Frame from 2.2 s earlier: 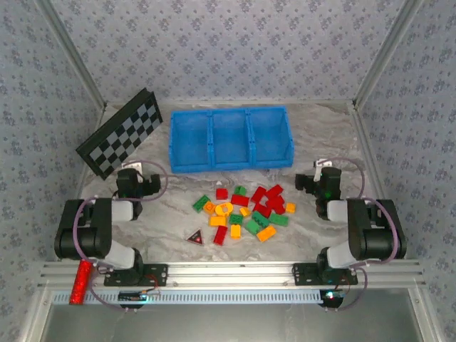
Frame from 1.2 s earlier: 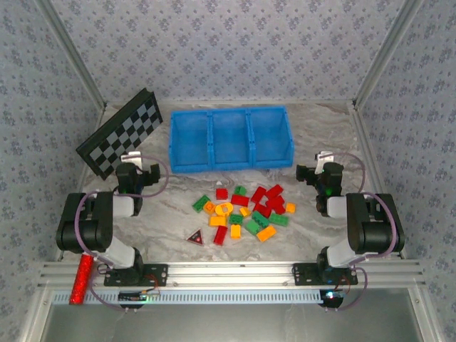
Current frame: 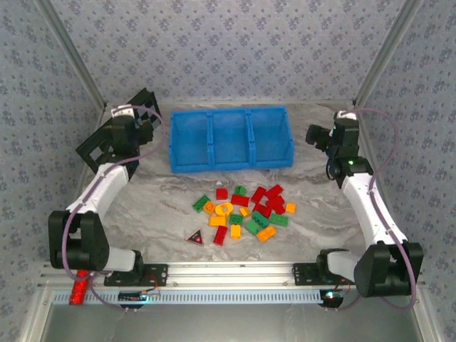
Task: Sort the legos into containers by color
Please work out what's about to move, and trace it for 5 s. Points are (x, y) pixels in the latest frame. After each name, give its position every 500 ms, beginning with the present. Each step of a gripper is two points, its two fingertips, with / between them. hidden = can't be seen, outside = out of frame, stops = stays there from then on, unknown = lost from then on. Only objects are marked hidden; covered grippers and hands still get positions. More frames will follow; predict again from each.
small yellow square brick: (291, 207) (291, 207) (291, 207) (292, 206) (289, 196) (279, 174) (270, 152) hidden hidden (268, 148) (268, 148)
robot's left gripper: (114, 129)/(141, 124) (119, 127)/(147, 126) (125, 135)/(152, 135) stops
robot's right gripper: (315, 129)/(340, 137) (292, 185)/(308, 194) (286, 202)/(299, 208) (288, 205)/(297, 208) (286, 169)/(293, 171) (269, 135)/(276, 135) (265, 143)/(275, 142) (263, 144)/(278, 145) (246, 186)/(261, 189) (248, 197)/(261, 200) (250, 194)/(260, 197)

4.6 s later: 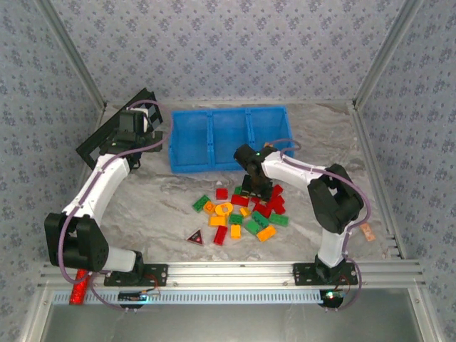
long red brick: (259, 194) (258, 193) (258, 191) hidden (235, 150) (236, 153) hidden hidden hidden hidden hidden
small red square brick: (222, 194) (222, 194) (222, 194) (222, 194) (222, 194) (222, 194) (222, 194) (222, 194) (222, 194) (224, 189) (228, 180)
robot's right gripper: (249, 197)/(262, 200) (251, 193)/(261, 196) (255, 195)/(262, 197) (238, 151)/(245, 151) (230, 153)/(237, 151) (227, 154)/(237, 152) (223, 160)/(239, 157) (212, 188)/(230, 184) (211, 195)/(228, 192) (218, 197)/(227, 195) (229, 158)/(238, 157)

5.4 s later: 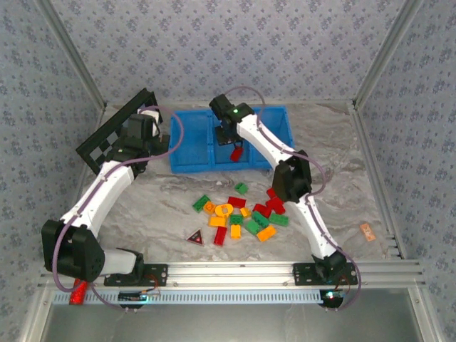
long red brick: (276, 190) (276, 190) (276, 190) (276, 190) (276, 190) (276, 191) (267, 178) (250, 158) (241, 156) (231, 155) (223, 157)
robot's left gripper: (133, 134)/(161, 138) (135, 137)/(162, 142) (134, 137)/(162, 142) (133, 136)/(161, 141) (134, 136)/(162, 141) (133, 136)/(161, 141) (133, 136)/(161, 141) (128, 133)/(156, 139) (122, 129)/(151, 134) stops
robot's right gripper: (225, 141)/(234, 139) (226, 142)/(238, 139) (220, 139)/(234, 135) (266, 171)/(286, 173) (277, 182)/(293, 194) (270, 183)/(282, 193) (270, 186)/(277, 190) (233, 138)/(240, 137) (224, 147)/(230, 144) (226, 154)/(235, 151) (224, 149)/(237, 144)

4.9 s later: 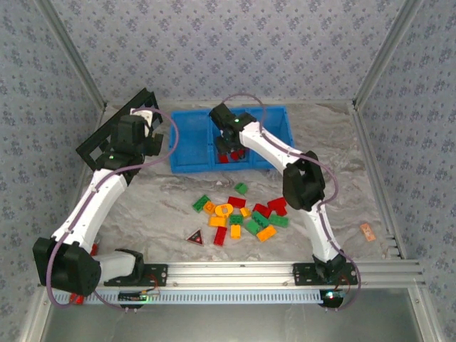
small green square brick: (241, 188) (241, 188) (241, 188) hidden hidden hidden hidden hidden (182, 158) stops
robot's left gripper: (124, 131)/(153, 136) (127, 131)/(155, 137) (131, 133)/(159, 139) (131, 133)/(159, 139) (131, 134)/(158, 140) (116, 132)/(145, 133) (114, 133)/(144, 134) (131, 165)/(159, 163) (168, 199)/(191, 201) (183, 203)/(204, 212) (188, 202)/(206, 211)
robot's right gripper: (224, 150)/(237, 145) (236, 177)/(249, 170) (236, 189)/(249, 180) (236, 193)/(245, 186) (232, 181)/(237, 178) (193, 143)/(198, 137) (185, 158)/(188, 152) (184, 156)/(189, 146) (186, 149)/(193, 139) (204, 134)/(214, 125) (218, 162)/(228, 154)

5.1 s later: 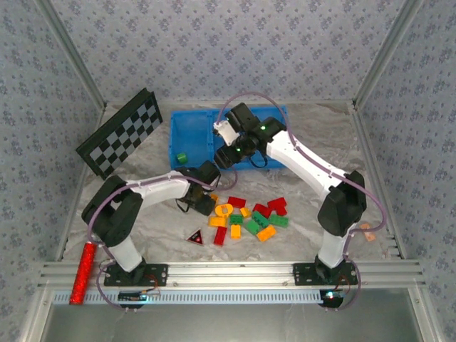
long green brick: hidden (202, 204) hidden hidden hidden hidden hidden (194, 156) stops
small orange square brick: (212, 199) (214, 198) (213, 197) hidden hidden hidden hidden hidden hidden (237, 155) hidden
robot's left gripper: (190, 201)/(206, 209) (198, 204)/(205, 207) (189, 168)/(196, 169) (189, 152)/(196, 152) (190, 154)/(197, 154) (188, 157)/(201, 157) (188, 154)/(201, 155) (183, 142)/(200, 142) (166, 123)/(187, 124) (143, 143)/(170, 146) (169, 169)/(192, 180)
robot's right gripper: (219, 162)/(230, 154) (238, 161)/(251, 155) (231, 177)/(243, 170) (210, 199)/(219, 189) (208, 206)/(218, 194) (209, 206)/(218, 194) (208, 202)/(217, 190) (208, 205)/(218, 193) (215, 198)/(221, 191) (248, 147)/(257, 143) (259, 141)/(267, 138)

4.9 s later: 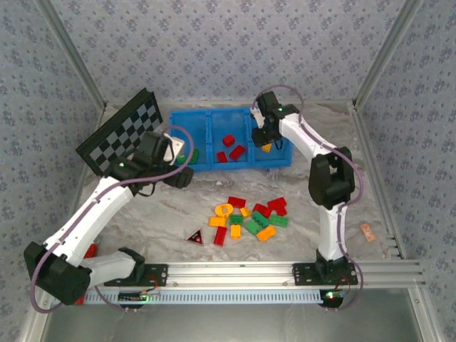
yellow rounded lego piece: (224, 210) (224, 210) (224, 210) (224, 210) (224, 209) (225, 207) (247, 166) (269, 133) (271, 142) (272, 151) hidden
long red brick: (237, 202) (237, 202) (237, 202) (237, 202) (237, 202) (237, 202) (242, 193) stops
robot's left gripper: (164, 164)/(187, 173) (189, 185)/(207, 198) (208, 199)/(221, 217) (218, 200)/(229, 217) (220, 205)/(229, 219) (219, 209)/(225, 217) (240, 169)/(246, 177) (262, 133)/(269, 140) (260, 143)/(267, 149) (262, 145)/(270, 153) (263, 146)/(273, 157)
robot's right gripper: (258, 142)/(267, 138) (257, 144)/(269, 140) (257, 139)/(269, 135) (268, 136)/(284, 133) (277, 141)/(292, 138) (285, 157)/(301, 156) (284, 194)/(299, 198) (279, 196)/(293, 205) (276, 197)/(289, 207) (276, 200)/(287, 206) (278, 201)/(286, 205)

